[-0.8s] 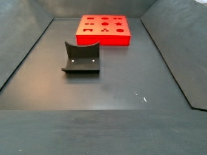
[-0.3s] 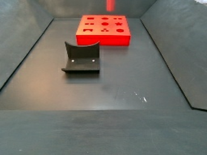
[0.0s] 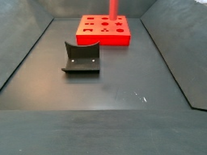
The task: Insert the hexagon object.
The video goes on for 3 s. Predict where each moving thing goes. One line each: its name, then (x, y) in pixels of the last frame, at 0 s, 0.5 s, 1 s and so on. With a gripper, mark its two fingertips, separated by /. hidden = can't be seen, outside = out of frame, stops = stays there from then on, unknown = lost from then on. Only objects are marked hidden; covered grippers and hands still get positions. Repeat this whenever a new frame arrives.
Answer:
red hexagonal peg: (114, 3) (120, 7) (122, 11) (122, 12) (122, 13) (122, 16) (123, 20)
robot gripper: outside outside outside outside (117, 4)/(128, 4) (118, 7)/(129, 7) (118, 12)/(128, 12)

